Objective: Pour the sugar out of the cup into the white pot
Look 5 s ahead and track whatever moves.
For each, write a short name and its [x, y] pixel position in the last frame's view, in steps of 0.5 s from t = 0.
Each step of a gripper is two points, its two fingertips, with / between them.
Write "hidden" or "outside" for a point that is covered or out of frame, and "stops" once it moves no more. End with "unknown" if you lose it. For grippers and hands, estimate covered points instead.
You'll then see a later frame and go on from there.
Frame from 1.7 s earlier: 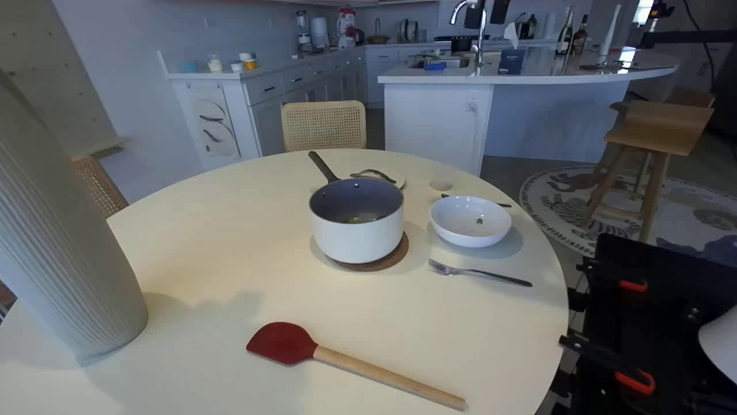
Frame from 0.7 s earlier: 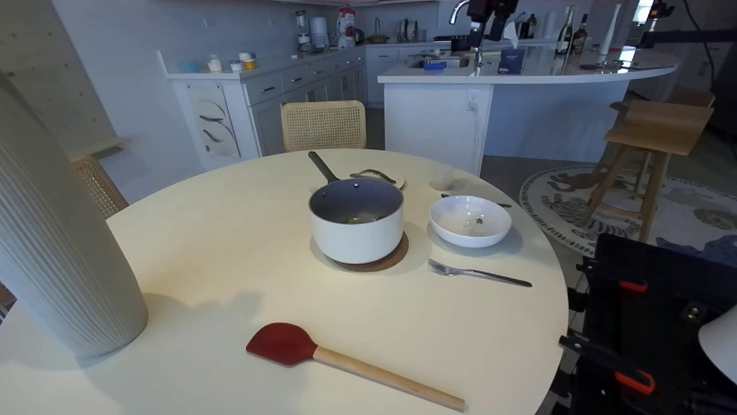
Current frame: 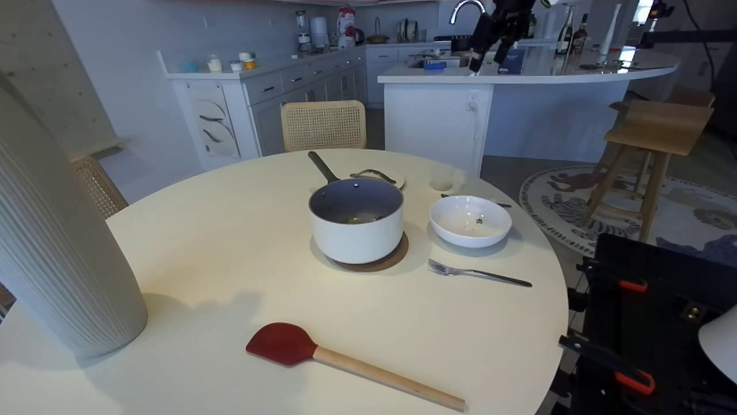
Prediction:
gripper: [497, 62]/[475, 69] [504, 87]/[480, 96] [510, 109]/[485, 119] [501, 124]/[476, 134] [489, 138]/[465, 147] [470, 146]/[448, 156] [463, 155]/[440, 165] [464, 157]/[440, 167] [462, 162]/[437, 171] stops

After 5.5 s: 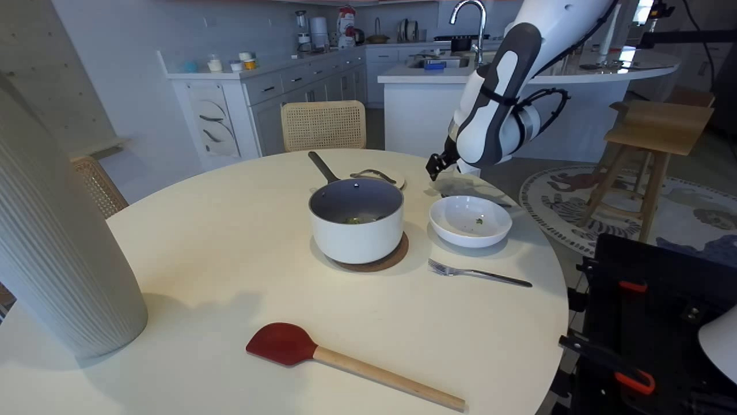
clear plastic cup: [442, 176] [442, 176] [442, 176] [442, 176] [442, 176] [441, 174] [436, 158] [442, 144] [449, 131] [453, 121] [451, 117]
gripper: [459, 169]/[435, 177] [456, 171]/[432, 179] [457, 174]/[433, 182] [454, 176]/[433, 184] [450, 178]/[434, 183] [449, 176]/[433, 182] [443, 160]/[427, 165] [447, 149]/[430, 155] [457, 134]/[440, 140] [460, 121]/[444, 129] [457, 118]/[443, 128]

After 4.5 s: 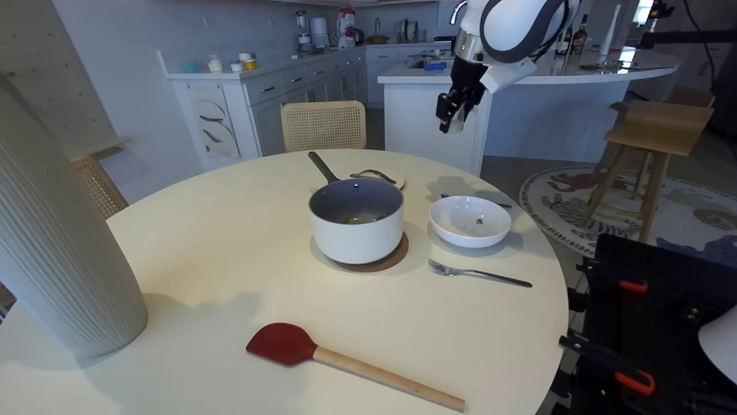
clear plastic cup: [454, 120] [450, 117] [447, 119] [443, 121] [431, 125] [415, 136] [408, 146] [410, 149] [401, 148] [403, 155] [408, 164]
gripper: [460, 120]/[444, 129] [457, 118]/[443, 128] [453, 120]/[442, 131] [450, 123]/[443, 134] [438, 126]/[433, 137] [419, 136]/[413, 149] [416, 146]/[411, 159] [419, 148]/[415, 161] [410, 147]/[406, 159] [412, 158]/[410, 171] [415, 163]/[416, 176]

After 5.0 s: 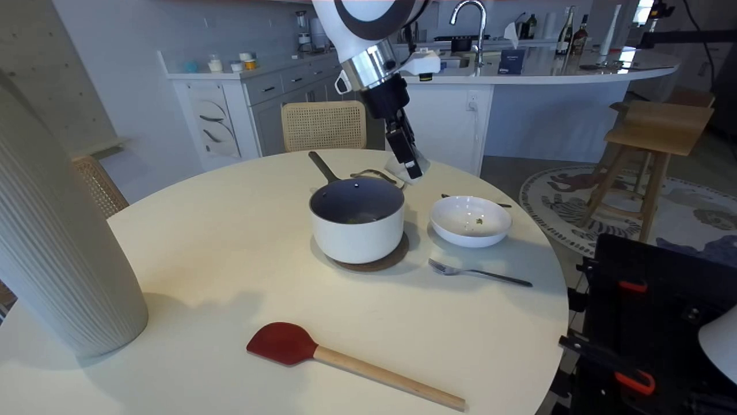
clear plastic cup: [408, 164] [404, 162] [400, 160] [400, 159] [398, 158] [399, 157] [400, 154] [398, 156] [391, 159] [383, 160] [375, 160]
gripper: [415, 163]/[416, 176] [411, 162]/[415, 173] [405, 158]/[411, 170] [407, 155]/[415, 168] [401, 155]/[411, 167] [404, 154]/[415, 166] [404, 148]/[417, 160] [402, 148]/[416, 161] [397, 152]/[413, 165] [389, 149]/[407, 162] [381, 147]/[401, 160]

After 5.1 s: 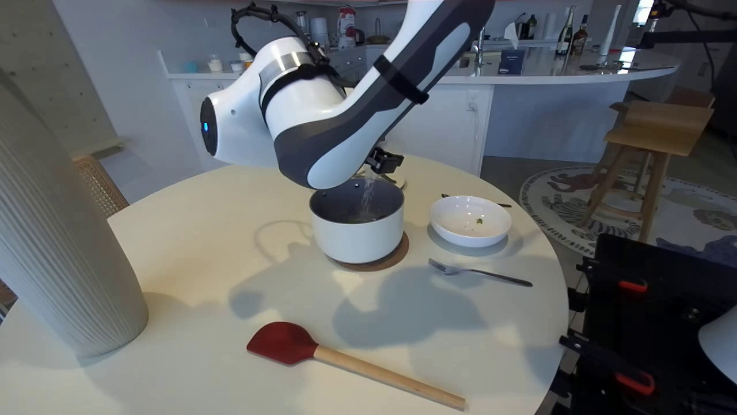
gripper: [379, 148]/[399, 161] [375, 147]/[395, 159] [374, 143]/[396, 156] [371, 143]/[393, 156] [369, 140]/[391, 153] [370, 139]/[393, 153] [370, 135]/[393, 150] [369, 134]/[393, 149] [369, 136]/[394, 151] [369, 137]/[394, 151] [365, 143]/[390, 157]

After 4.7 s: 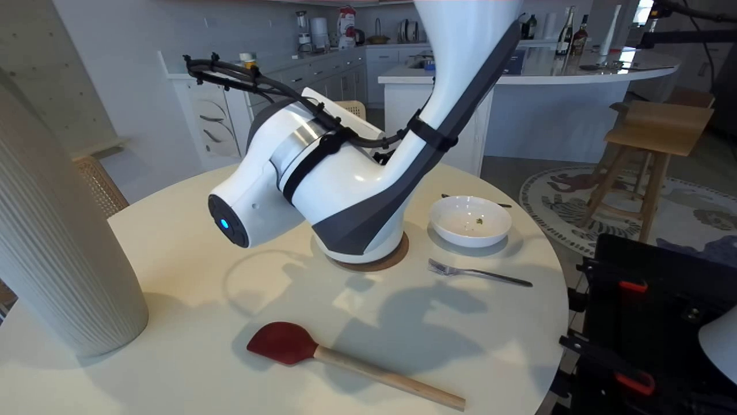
clear plastic cup: hidden hidden hidden hidden [343, 172] [333, 167] [326, 161] [325, 156] [332, 157] [336, 158] [348, 160]
gripper: [368, 140]/[393, 155] [364, 142]/[389, 156] [376, 153]/[397, 168] [367, 166]/[385, 181] [346, 159]/[364, 175] [334, 159]/[349, 175] [325, 158]/[338, 173] [329, 151]/[342, 164] [333, 159]/[345, 173] [337, 156]/[351, 171] [347, 156]/[362, 173]

